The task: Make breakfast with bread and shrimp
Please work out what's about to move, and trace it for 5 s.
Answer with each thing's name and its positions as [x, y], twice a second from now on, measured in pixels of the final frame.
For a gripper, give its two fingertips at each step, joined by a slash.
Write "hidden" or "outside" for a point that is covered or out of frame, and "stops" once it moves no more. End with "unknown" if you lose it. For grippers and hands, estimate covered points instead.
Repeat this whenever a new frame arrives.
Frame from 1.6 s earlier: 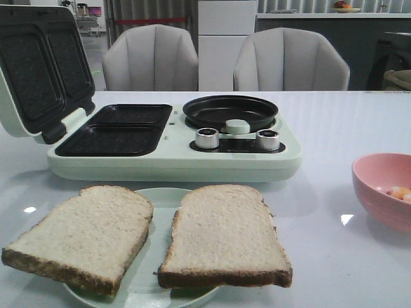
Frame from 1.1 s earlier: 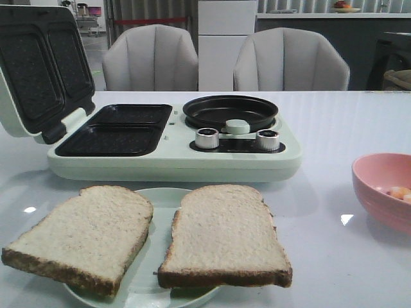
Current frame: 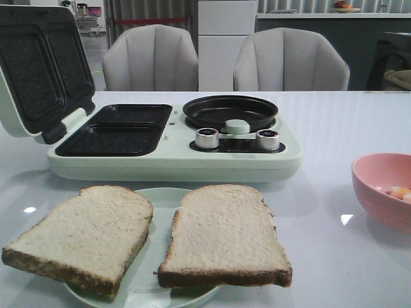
bread slice: [82, 237] [82, 237] [82, 237] [82, 237] [82, 237] [82, 237] [83, 233] [83, 188] [74, 57] [106, 42] [128, 67]
robot's left gripper: outside outside outside outside outside [37, 183]/[12, 260] [51, 199]/[37, 253] [35, 172]/[31, 192] outside outside [96, 30]/[100, 40]

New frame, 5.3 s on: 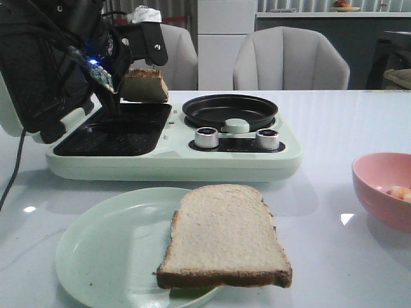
bread slice: [137, 85] [137, 97] [137, 101] [137, 106] [137, 109] stops
bread slice: [224, 237] [224, 237] [224, 237] [224, 237] [224, 237] [224, 237] [224, 237] [224, 237] [223, 239] [217, 222] [188, 110]
robot's left gripper: [110, 50]/[113, 59] [108, 54]/[115, 77] [86, 43]/[98, 69] [15, 44]/[43, 59] outside outside stops
robot's right gripper: outside outside outside outside outside outside [318, 190]/[369, 226] [246, 208]/[292, 237] [235, 226]/[270, 246] [238, 215]/[259, 228] [212, 86]/[231, 102]

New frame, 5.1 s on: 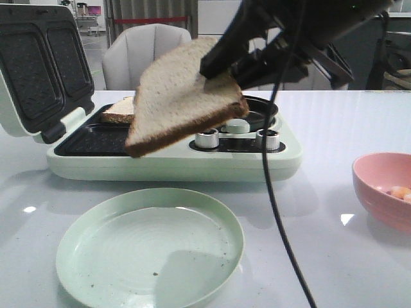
bread slice: [185, 98] [122, 86] [108, 121] [107, 125] stops
mint green sandwich maker lid: [40, 72] [40, 72] [40, 72] [40, 72] [40, 72] [40, 72] [40, 72] [40, 72] [40, 72] [51, 77] [81, 90]
robot's right gripper: [205, 72]/[223, 88] [141, 62]/[156, 75] [122, 92]/[146, 114] [129, 41]/[160, 58] [250, 8]/[284, 8] [388, 57]/outside outside stops

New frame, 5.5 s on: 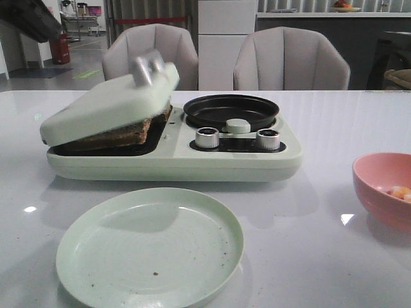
pink bowl: [398, 191] [398, 191] [398, 191] [398, 191] [398, 191] [397, 188] [396, 182] [379, 51] [297, 6] [256, 21] [248, 11]
orange shrimp pieces: [401, 194] [401, 194] [401, 194] [401, 194] [401, 194] [402, 192] [403, 187] [388, 59] [292, 21] [254, 47] [245, 41]
robot's left gripper: [41, 9]/[47, 6] [106, 58]/[113, 58] outside outside outside outside outside outside stops

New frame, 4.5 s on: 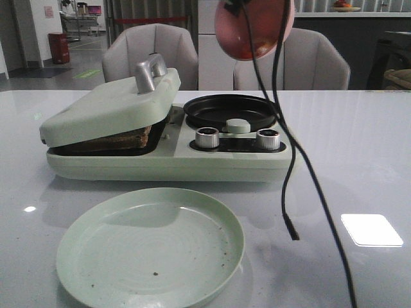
pink bowl: [254, 22] [248, 11] [245, 10] [305, 43] [379, 84] [393, 145] [395, 175] [398, 182] stops
orange shrimp pieces: [253, 47] [245, 42] [232, 107] [230, 119] stops

